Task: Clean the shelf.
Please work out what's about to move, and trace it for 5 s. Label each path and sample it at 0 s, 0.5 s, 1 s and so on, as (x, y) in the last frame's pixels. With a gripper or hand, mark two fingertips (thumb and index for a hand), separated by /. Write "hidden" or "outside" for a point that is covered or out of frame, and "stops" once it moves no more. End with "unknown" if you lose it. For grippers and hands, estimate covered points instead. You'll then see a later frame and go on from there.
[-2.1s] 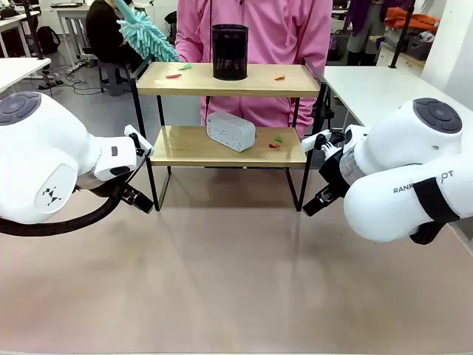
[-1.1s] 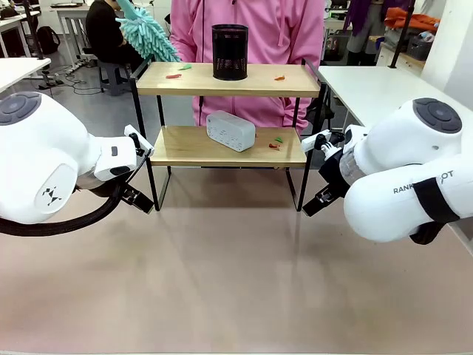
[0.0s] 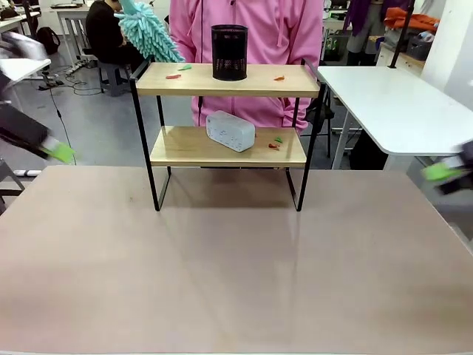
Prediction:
turquoise microfiber duster: (143, 26) (141, 25) (120, 38) (109, 62) (102, 84) (96, 84) (93, 83) (90, 83) stops
robot's left gripper: (61, 155)/(44, 153) outside outside outside outside outside outside (7, 74)/(6, 114) (53, 88)/(53, 129) (61, 71)/(69, 116) (61, 66)/(70, 111)
robot's right gripper: (450, 193)/(442, 174) outside outside outside stops

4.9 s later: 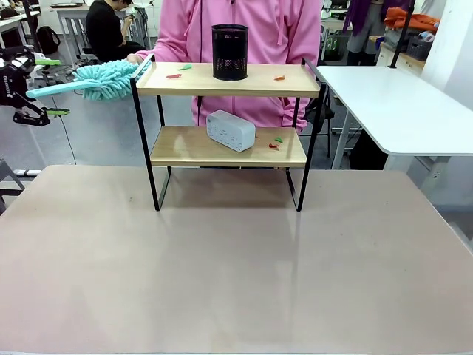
turquoise microfiber duster: (90, 81) (88, 79) (86, 79) (87, 80) (79, 78) (39, 66) (23, 88) (25, 99) (26, 103) (26, 103) (40, 122)
white power strip: (231, 131) (231, 131) (231, 131) (231, 131) (231, 131) (231, 131) (231, 131) (231, 131) (228, 124) (223, 108) (219, 85)
hand on the left: (128, 60)/(123, 70) (127, 59)/(122, 69) (126, 59)/(121, 69) (126, 67)/(121, 76) (129, 93)/(123, 104) outside outside (182, 126)/(177, 133) (197, 109)/(194, 121) (206, 98)/(208, 113) (210, 80)/(215, 95)
robot's left gripper: (60, 66)/(70, 111) (71, 81)/(74, 99) (73, 82)/(75, 94) (74, 85)/(75, 91) (71, 82)/(72, 88) outside outside outside outside outside outside

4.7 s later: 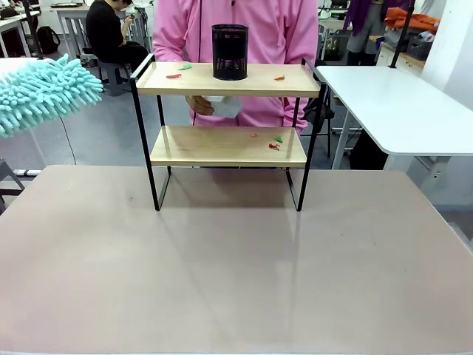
turquoise microfiber duster: (26, 103) (50, 134) (73, 166) (98, 190) (125, 184) (152, 178) (167, 162) (173, 149) (186, 148) (201, 143) (207, 145)
white power strip: (220, 101) (218, 74) (216, 46) (217, 24) (230, 23) (243, 23) (256, 21) (264, 22) (266, 23) stops
hand on the left: (209, 94)/(213, 109) (210, 71)/(216, 85) (211, 48)/(219, 60) (213, 30)/(224, 39) (224, 30)/(237, 35) (234, 30)/(250, 31) (244, 30)/(258, 25) (249, 32)/(262, 23) (250, 32)/(264, 26) stops
robot's left gripper: outside outside outside outside (18, 230)/(17, 230) (121, 205)/(116, 206) (146, 186)/(141, 187) (160, 188)/(155, 188) (168, 187)/(163, 188) (196, 172)/(191, 172) (198, 176)/(193, 177)

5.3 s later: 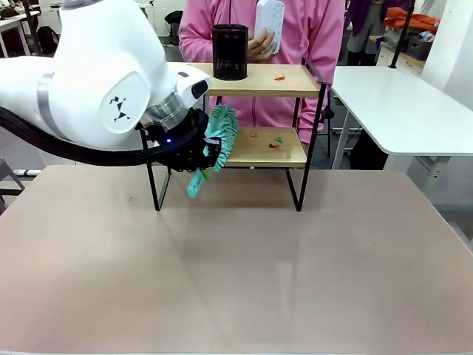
turquoise microfiber duster: (215, 146) (243, 149) (266, 154) (267, 158) (239, 148) (175, 152) (105, 142) (23, 91) (9, 94) stops
white power strip: (269, 27) (271, 27) (274, 28) (278, 29) (278, 31) (266, 36) (255, 41) (246, 61) (230, 124) (231, 130) (231, 130)
crumpled red paper scrap: (274, 146) (274, 146) (295, 161) (310, 201) stops
small green paper scrap: (279, 139) (279, 139) (297, 159) (317, 214) stops
small orange paper scrap: (254, 135) (269, 135) hidden (323, 200) stops
hand on the left: (251, 31)/(266, 29) (253, 31)/(269, 30) (258, 32)/(273, 30) (261, 33)/(277, 31) (262, 34)/(277, 33) (251, 37)/(266, 42) (240, 42)/(254, 51) (233, 59)/(239, 72) (234, 102)/(220, 124) (225, 78)/(212, 83) (259, 47)/(198, 7)
robot's left gripper: (208, 178)/(203, 178) (234, 180)/(229, 180) (255, 186)/(250, 186) (239, 186)/(235, 186) (223, 174)/(219, 174) (142, 191)/(139, 190) (27, 190)/(28, 191) outside outside outside outside

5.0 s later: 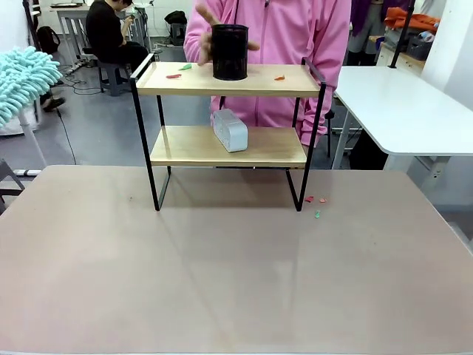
turquoise microfiber duster: (8, 92) (8, 88) (11, 72) (25, 15) (50, 18) (109, 38) (134, 40) (149, 46) (155, 48) (165, 58) (188, 61)
black mesh pen holder: (230, 52) (228, 23) (227, 1) (228, 1) (233, 1) (244, 1) (262, 1) (253, 2) (240, 3) (247, 3) (262, 4)
red paper scrap: (174, 76) (174, 76) (174, 76) (174, 76) (174, 76) (174, 76) (174, 76) (174, 76) (174, 76) (181, 76) (206, 79)
green paper scrap: (186, 67) (186, 67) (186, 67) (186, 67) (186, 67) (186, 67) (186, 67) (186, 67) (186, 67) (192, 67) (216, 70)
hand on the left: (259, 47)/(198, 7) (246, 21)/(217, 4) (237, 0)/(232, 2) (238, 0)/(235, 4) (242, 0)/(238, 0) (254, 0)/(249, 0) (270, 0)/(268, 1) (263, 0)/(261, 1) (252, 0)/(249, 3) (259, 0)/(258, 3) (272, 0)/(273, 4)
robot's left gripper: outside outside outside outside outside (114, 62)/(109, 67) (136, 68)/(130, 72) (149, 80)/(143, 82) (150, 77)/(145, 79) (154, 88)/(148, 89) (173, 88)/(167, 89)

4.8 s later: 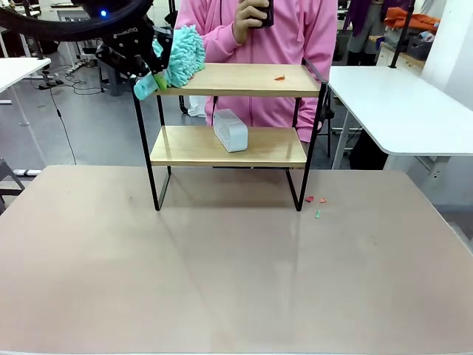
turquoise microfiber duster: (174, 61) (209, 61) (220, 70) (225, 78) (206, 78) (118, 36) (33, 56) (22, 126) (22, 126) (21, 124) (15, 64)
black mesh pen holder: (257, 3) (269, 4) (269, 6) (269, 8) (269, 8) (271, 9) (267, 9) (247, 26) (231, 49) stops
red paper scrap: (191, 77) (228, 82) (234, 150) (239, 204) stops
green paper scrap: (200, 68) (241, 74) (266, 120) (296, 179) (333, 266) stops
orange paper scrap: (279, 78) (279, 78) hidden hidden (278, 241) stops
hand on the left: (268, 0)/(268, 3) (278, 0)/(280, 6) (278, 1)/(275, 3) (278, 2)/(271, 0) (278, 2)/(271, 0) (280, 3)/(273, 0) (279, 5)/(271, 5) (265, 23)/(236, 2) (253, 42)/(212, 21) (252, 35)/(202, 9) outside
hand on the right: (297, 155)/(300, 164) (299, 155)/(302, 164) (299, 155)/(302, 164) (299, 155)/(302, 164) (299, 155)/(302, 164) (299, 155)/(302, 164) (299, 155)/(302, 164) (299, 155)/(302, 164) (298, 155)/(301, 164) (298, 154)/(301, 163) (300, 122)/(302, 131)
robot's left gripper: (165, 88)/(159, 89) (191, 86)/(185, 87) (197, 97)/(193, 98) (187, 97)/(183, 99) (148, 87)/(146, 90) (65, 42)/(65, 48) outside outside outside outside outside

